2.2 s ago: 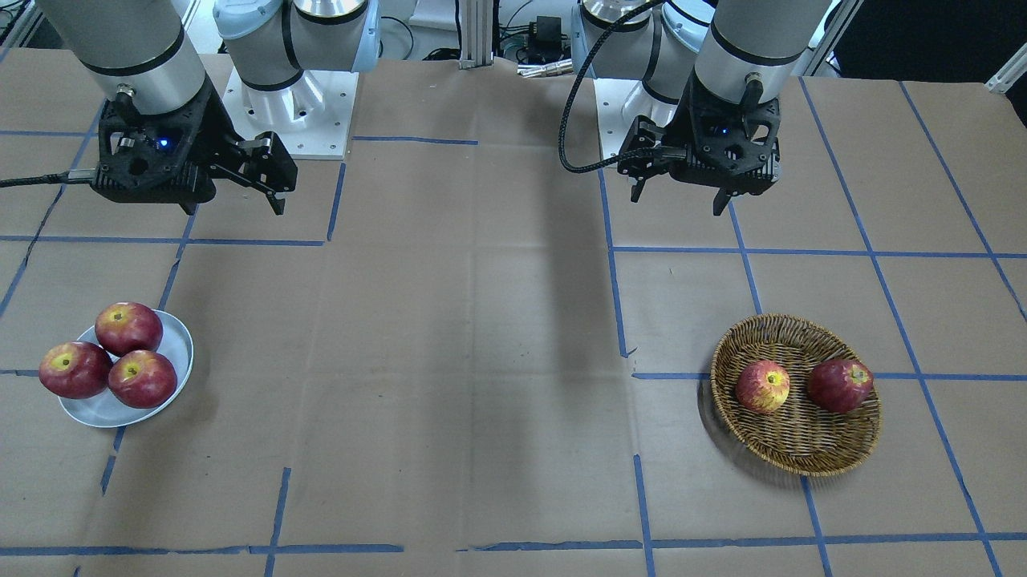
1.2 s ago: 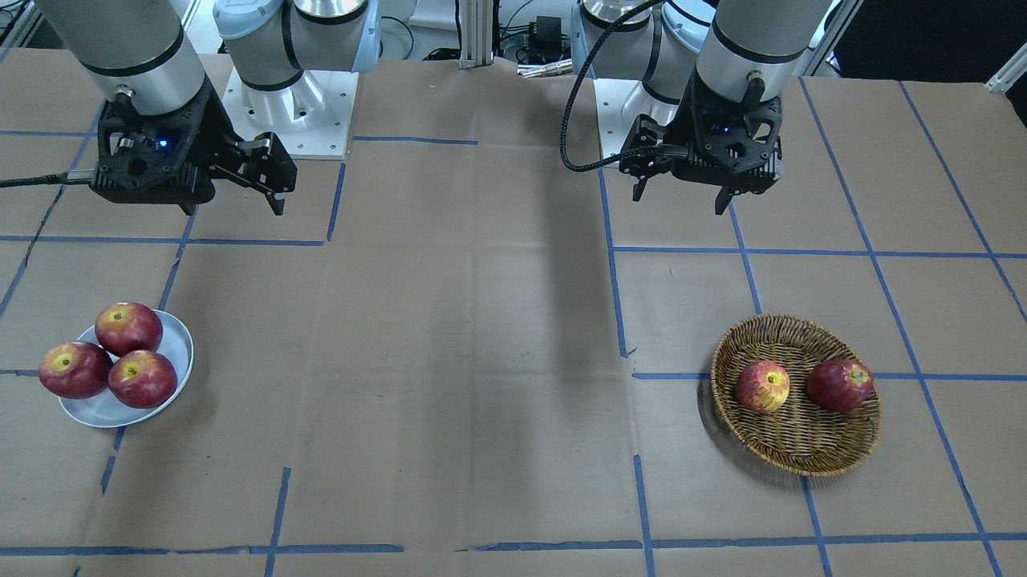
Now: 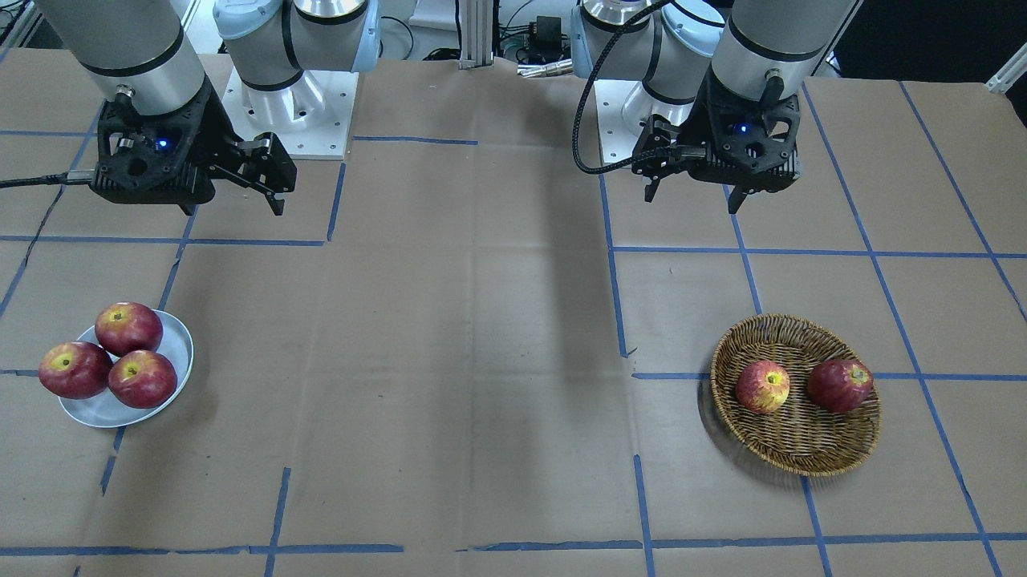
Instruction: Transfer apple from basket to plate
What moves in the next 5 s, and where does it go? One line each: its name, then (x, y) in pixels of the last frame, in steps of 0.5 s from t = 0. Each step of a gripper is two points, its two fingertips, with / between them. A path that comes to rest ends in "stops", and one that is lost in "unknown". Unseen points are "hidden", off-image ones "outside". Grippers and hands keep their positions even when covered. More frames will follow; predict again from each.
red-yellow apple: (764, 386) (764, 386) (764, 386) (764, 386) (764, 386) (764, 386) (764, 386) (764, 386) (764, 386) (745, 383) (657, 369)
robot's left gripper: (726, 207)/(650, 196) (729, 204)/(653, 193) (767, 207)/(690, 208) (802, 277)/(729, 271) (797, 349)/(730, 335) (808, 385)/(745, 368) (797, 414)/(737, 397) (777, 402)/(721, 385) (769, 398)/(720, 384) (770, 394)/(736, 386) (677, 374)/(641, 370)

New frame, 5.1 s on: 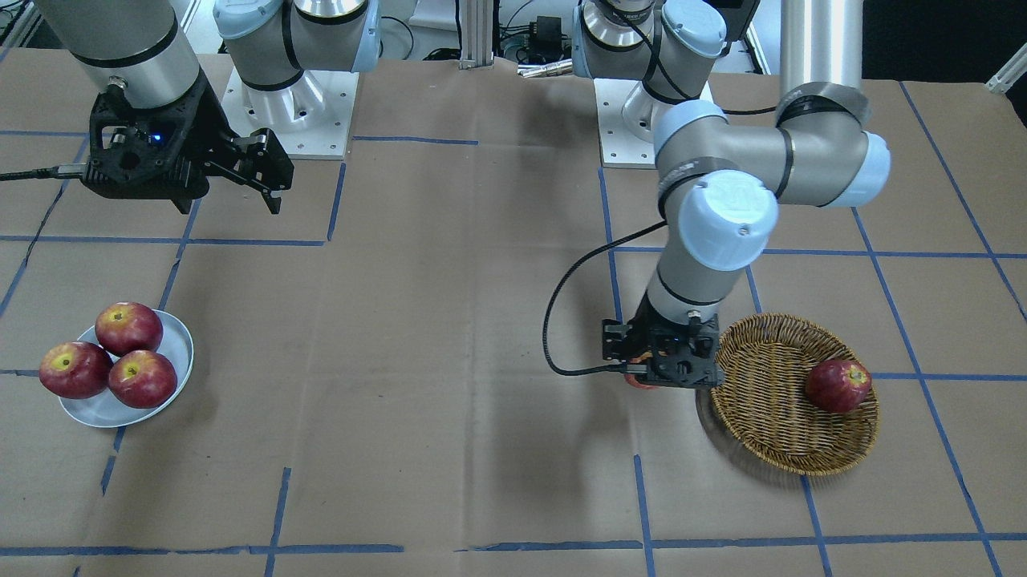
red-yellow apple: (645, 367) hidden hidden hidden hidden (467, 373) stops
robot's left gripper: (657, 371)/(622, 368) (529, 355)/(494, 354) (489, 367)/(455, 366) (482, 381)/(450, 379) (488, 379)/(443, 377) (524, 351)/(459, 347) (642, 234)/(566, 224) (717, 181)/(639, 169) (719, 188)/(642, 176) (720, 200)/(643, 187) (722, 199)/(644, 184)
robot's right gripper: (275, 208)/(194, 208) (275, 208)/(194, 208) (275, 208)/(194, 208) (275, 208)/(194, 208) (275, 208)/(194, 208) (277, 208)/(195, 208) (278, 216)/(197, 215) (321, 238)/(240, 237) (424, 299)/(349, 294) (484, 340)/(417, 335) (499, 365)/(439, 362)

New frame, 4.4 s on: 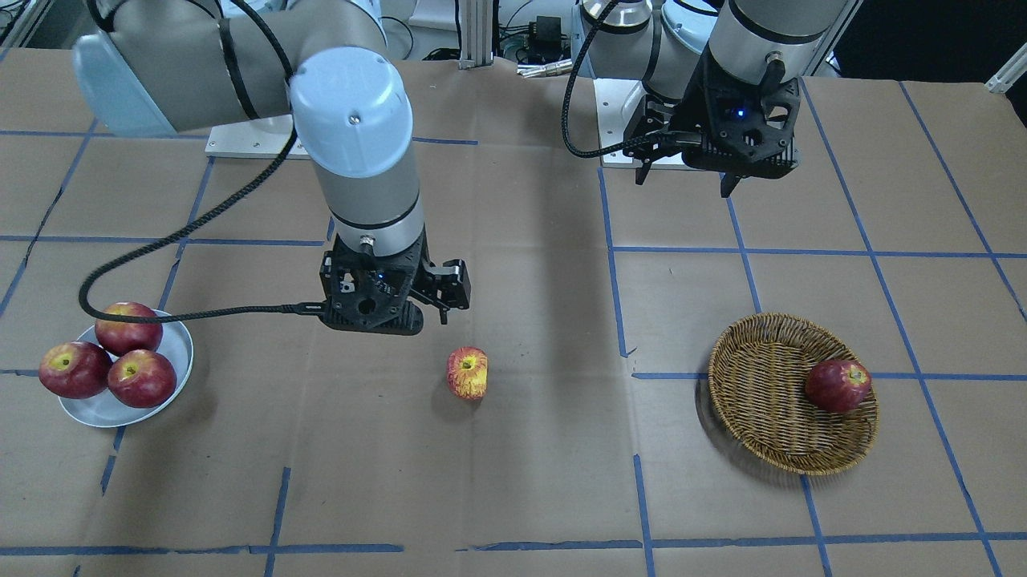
red-yellow apple: (467, 373) (467, 373) (467, 373) hidden hidden hidden hidden (469, 377) (382, 363) (283, 347) (184, 331)
robot's left gripper: (720, 199)/(642, 187) (721, 199)/(644, 185) (726, 201)/(647, 187) (726, 205)/(649, 191) (731, 219)/(651, 206) (734, 217)/(653, 205) (733, 215)/(652, 204) (734, 209)/(654, 200) stops
robot's right gripper: (471, 332)/(402, 326) (500, 361)/(439, 358) (496, 370)/(438, 367) (493, 377)/(442, 375) (486, 386)/(445, 384) (482, 384)/(440, 381) (484, 382)/(442, 380) (483, 382)/(449, 380) (465, 379)/(430, 377) (342, 349)/(302, 347) (187, 328)/(145, 330)

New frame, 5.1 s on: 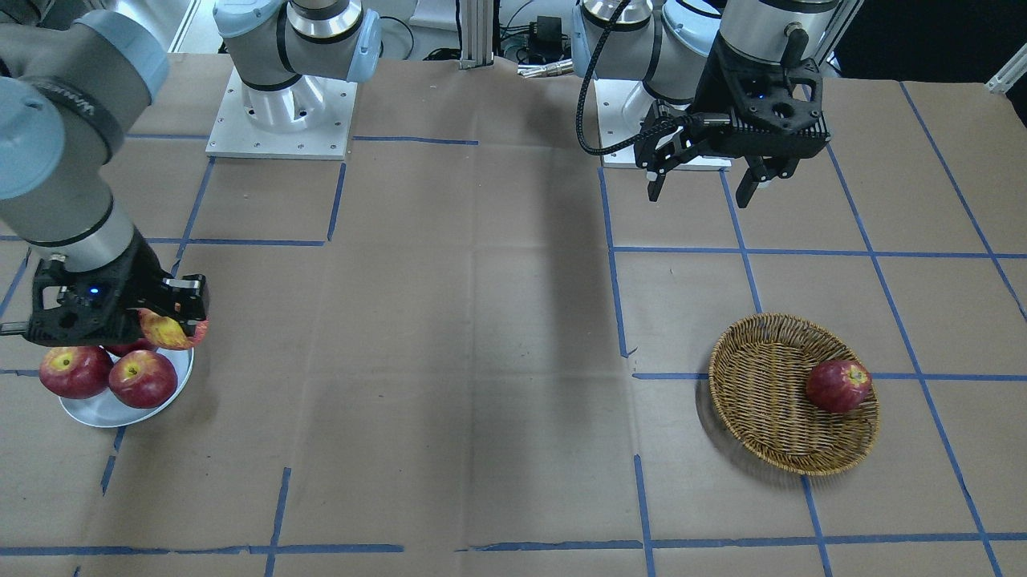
red-yellow apple: (170, 329) (131, 331) (92, 332) (79, 336) (87, 340) stops
robot's right gripper: (174, 326)/(131, 328) (92, 316)/(51, 321) (84, 323)/(44, 328) (97, 343)/(57, 349) (108, 346)/(68, 351) (114, 340)/(42, 351) (111, 327)/(30, 338) (167, 282)/(85, 288) (275, 234)/(194, 233) (296, 211)/(215, 208) (294, 211)/(213, 208)

